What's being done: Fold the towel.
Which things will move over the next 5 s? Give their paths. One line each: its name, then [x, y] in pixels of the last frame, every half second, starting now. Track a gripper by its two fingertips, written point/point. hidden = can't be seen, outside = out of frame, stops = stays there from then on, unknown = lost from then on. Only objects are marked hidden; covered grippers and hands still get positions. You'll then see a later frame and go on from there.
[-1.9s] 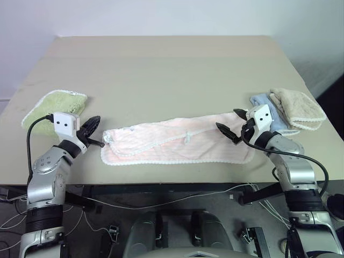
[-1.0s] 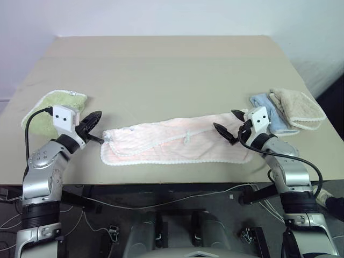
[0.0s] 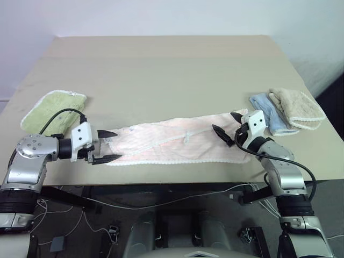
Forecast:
pink towel: [181, 141] [181, 141] [181, 141] [181, 140] [181, 140] [181, 140] [181, 139] [175, 100] [173, 101] [171, 128] [170, 133]
left gripper: [118, 134]/[122, 156] [126, 138]/[125, 160] [127, 145]/[125, 154] [122, 139]/[123, 143] [121, 131]/[123, 135] [121, 131]/[124, 135] [121, 132]/[124, 136] [101, 71]/[105, 74] [92, 101]/[95, 104] [86, 142]/[90, 145] [85, 140]/[92, 145]
right gripper: [230, 112]/[212, 124] [231, 116]/[212, 127] [231, 116]/[213, 127] [239, 107]/[220, 121] [248, 103]/[235, 123] [239, 106]/[236, 122] [237, 111]/[239, 116] [246, 66]/[247, 69] [250, 98]/[251, 102] [257, 131]/[257, 135] [252, 122]/[249, 132]

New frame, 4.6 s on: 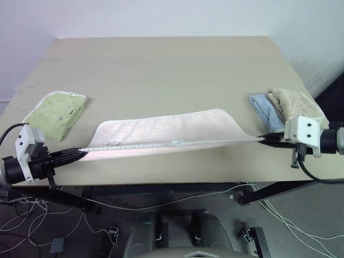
pink towel: [171, 134] [170, 132] [169, 130] [168, 129] [168, 129] [168, 129] [172, 127] [185, 124] [183, 125] [178, 126] [176, 127]
left gripper: [85, 149]/[89, 152] [85, 138]/[93, 144] [85, 126]/[98, 135] [79, 114]/[97, 125] [102, 105]/[119, 117] [138, 118]/[150, 134] [141, 117]/[154, 133] [142, 119]/[156, 135] [144, 119]/[158, 134] [146, 121]/[160, 136] [146, 124]/[160, 139]
right gripper: [258, 137]/[258, 141] [250, 119]/[247, 129] [242, 100]/[235, 118] [248, 83]/[236, 105] [253, 116]/[235, 118] [230, 132]/[226, 127] [235, 129]/[230, 114] [245, 121]/[243, 114] [229, 110]/[227, 106] [200, 128]/[198, 125] [198, 125]/[196, 124]

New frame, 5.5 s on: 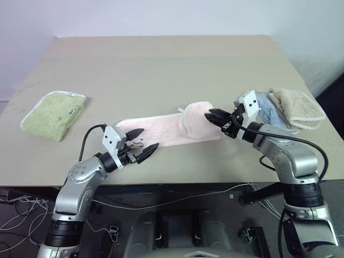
pink towel: [175, 127] [175, 127] [175, 127] [176, 127] [177, 127] [169, 124] [153, 116] [166, 118] [167, 122] [167, 124] [167, 126]
left gripper: [145, 130]/[159, 143] [138, 134]/[148, 144] [130, 138]/[134, 144] [127, 133]/[127, 140] [128, 130]/[128, 135] [124, 120]/[124, 124] [119, 89]/[118, 93] [176, 114]/[177, 117] [174, 121]/[184, 129] [153, 101]/[167, 106] [157, 116]/[162, 120]
right gripper: [209, 110]/[204, 113] [201, 105]/[199, 107] [197, 97]/[196, 100] [194, 98]/[192, 101] [194, 107]/[192, 109] [198, 108]/[196, 111] [202, 108]/[201, 110] [206, 110]/[205, 112] [208, 107]/[207, 110] [201, 104]/[200, 106] [186, 117]/[184, 119]

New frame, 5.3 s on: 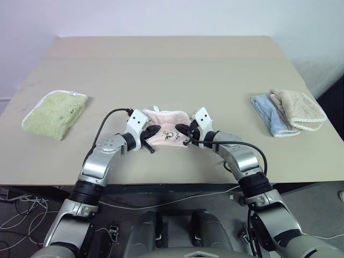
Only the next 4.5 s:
pink towel: [167, 127] [166, 126] [167, 125] [172, 126] [175, 126] [140, 96] [75, 93] [52, 112] [49, 112] [45, 113]
left gripper: [160, 126]/[159, 128] [145, 118]/[144, 122] [147, 120]/[145, 126] [161, 128]/[158, 134] [165, 132]/[163, 136] [131, 97]/[131, 100] [74, 99]/[75, 102] [67, 128]/[71, 131] [95, 128]/[104, 127] [118, 120]/[135, 120]
right gripper: [176, 125]/[175, 127] [189, 116]/[187, 118] [197, 111]/[196, 114] [203, 113]/[201, 115] [206, 114]/[204, 116] [206, 113]/[204, 116] [204, 114]/[202, 116] [201, 114]/[199, 117] [198, 115]/[196, 117] [195, 115]/[193, 118]

